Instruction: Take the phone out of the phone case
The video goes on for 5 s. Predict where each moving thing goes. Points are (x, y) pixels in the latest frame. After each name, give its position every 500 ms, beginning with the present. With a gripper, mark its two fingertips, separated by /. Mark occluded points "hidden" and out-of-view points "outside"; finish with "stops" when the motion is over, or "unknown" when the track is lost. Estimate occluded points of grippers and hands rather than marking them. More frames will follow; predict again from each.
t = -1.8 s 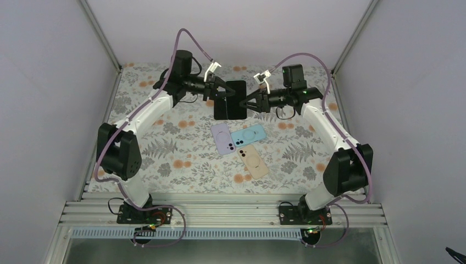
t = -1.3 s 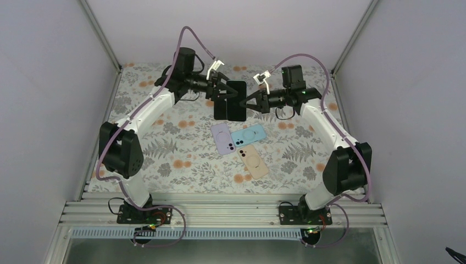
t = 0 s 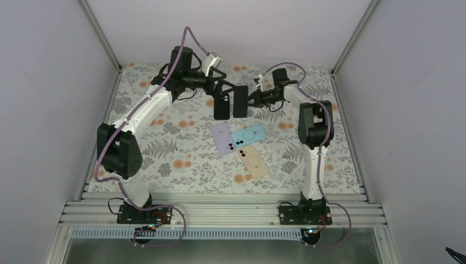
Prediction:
robot's left gripper: (226, 76)/(235, 88) (225, 76)/(235, 87) (226, 78)/(236, 89) (226, 80)/(236, 90) (226, 80)/(236, 90) (226, 81)/(237, 89) (225, 79)/(236, 88) (215, 78)/(227, 89) (219, 102)/(229, 120) (224, 104)/(232, 124) (229, 102)/(234, 122)
robot's right gripper: (244, 103)/(244, 103) (244, 106)/(244, 106) (243, 105)/(244, 105) (242, 104)/(244, 107) (240, 103)/(245, 108) (238, 103)/(243, 109) (238, 99)/(247, 105) (244, 90)/(253, 94) (258, 84)/(269, 86) (261, 84)/(274, 84) (261, 83)/(274, 83)

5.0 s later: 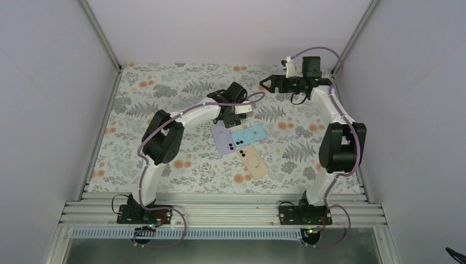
lavender phone case: (224, 139) (222, 139) (220, 139) (216, 142) (216, 144) (216, 143) (216, 143) (214, 146) (213, 158) (214, 156) (221, 138)
pink phone with black screen: (224, 139) (222, 139) (220, 139) (216, 142) (216, 144) (216, 143) (216, 143) (214, 146) (213, 158) (214, 156) (221, 138)
robot's left gripper: (229, 102)/(234, 122) (228, 106)/(231, 126) (225, 107)/(228, 127) (208, 111)/(212, 131) (203, 135)/(204, 156) (214, 120)/(207, 140) (216, 125)/(207, 142) (210, 134)/(202, 150) (205, 148)/(202, 168) (213, 149)/(213, 166) (213, 143)/(213, 160)

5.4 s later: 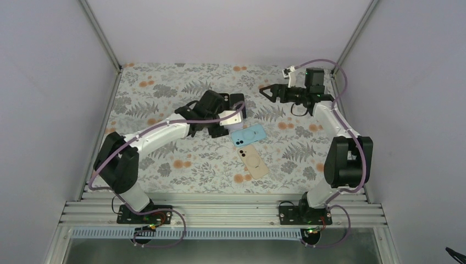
lavender phone case: (228, 123) (232, 116) (237, 108) (242, 99) (245, 98) (245, 103) (246, 102) (249, 97) (242, 65) (241, 58) (247, 65)
pink phone with black screen: (228, 123) (232, 116) (237, 108) (242, 99) (245, 98) (245, 103) (246, 102) (249, 97) (242, 65) (241, 58) (247, 65)
robot's left gripper: (225, 112)/(228, 130) (232, 100)/(238, 118) (236, 95)/(241, 114) (237, 84)/(242, 109) (239, 95)/(240, 119) (239, 105)/(237, 114) (239, 102)/(238, 105) (239, 96)/(239, 98) (231, 68)/(233, 70) (228, 63)/(230, 64) (236, 74)/(236, 74)
robot's right gripper: (261, 91)/(271, 90) (251, 98)/(256, 98) (246, 102)/(248, 103) (254, 96)/(254, 97) (256, 96)/(256, 97) (256, 103)/(256, 104) (258, 101)/(258, 103) (267, 86)/(266, 99) (279, 72)/(280, 80) (274, 61)/(277, 62) (259, 64)/(262, 63)

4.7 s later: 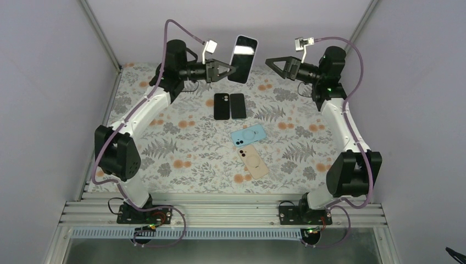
lavender phone case: (242, 59) (251, 70) (253, 73) (253, 76) (254, 77) (256, 75) (256, 78) stops
pink phone with black screen: (242, 59) (251, 70) (253, 73) (253, 76) (254, 77) (256, 75) (256, 78) stops
robot's left gripper: (234, 68)/(235, 69) (242, 79)/(242, 80) (245, 83)/(245, 84) (239, 84)/(239, 89) (236, 90)/(237, 95) (236, 89)/(237, 92) (234, 87)/(236, 90) (236, 93)/(236, 97) stops
robot's right gripper: (267, 61)/(270, 62) (255, 66)/(257, 66) (257, 68)/(257, 68) (258, 70)/(258, 70) (259, 71)/(259, 71) (259, 70)/(259, 70) (260, 73)/(260, 73) stops

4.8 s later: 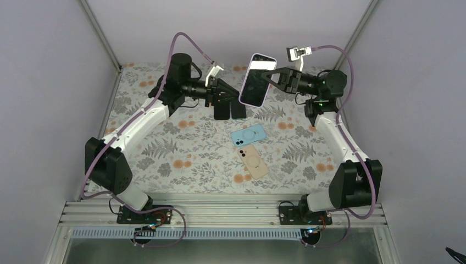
lavender phone case: (258, 80) (258, 80) (258, 80) (259, 80) (260, 80) (259, 82) (252, 87) (246, 88) stops
pink phone with black screen: (258, 80) (258, 80) (258, 80) (259, 80) (260, 80) (259, 82) (252, 87) (246, 88) stops
robot's right gripper: (262, 74)/(262, 74) (262, 74)/(262, 74) (262, 74)/(262, 74) (262, 74)/(262, 74) (264, 75)/(263, 75) (261, 78)/(261, 77) (255, 83)/(255, 83) (247, 84)/(247, 83) (245, 87)/(245, 87) stops

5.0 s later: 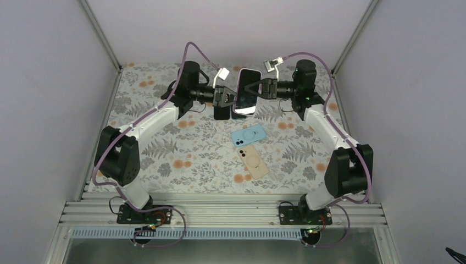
lavender phone case: (248, 92) (242, 89) (236, 90) (233, 92) (232, 92) (231, 92) (231, 90) (230, 90) (228, 90) (225, 90) (216, 93)
pink phone with black screen: (248, 92) (242, 89) (237, 90) (233, 91) (232, 91) (232, 91) (233, 89) (233, 88) (235, 82) (238, 76) (263, 62)
robot's left gripper: (243, 99)/(243, 99) (238, 95)/(239, 94) (233, 98)/(235, 97) (230, 97)/(232, 95) (230, 97)/(231, 96) (231, 97)/(232, 96) (231, 94)/(232, 93) (231, 94)/(232, 93) (230, 96)/(231, 95) (222, 98)/(223, 97) (213, 101)/(215, 100)
robot's right gripper: (245, 88)/(245, 88) (253, 76)/(258, 75) (237, 86)/(251, 75) (226, 104)/(239, 90) (228, 100)/(239, 88) (230, 100)/(240, 89) (232, 96)/(236, 91) (235, 94)/(236, 92) (236, 94)/(237, 93) (251, 79)/(252, 78) (267, 72)/(268, 71)

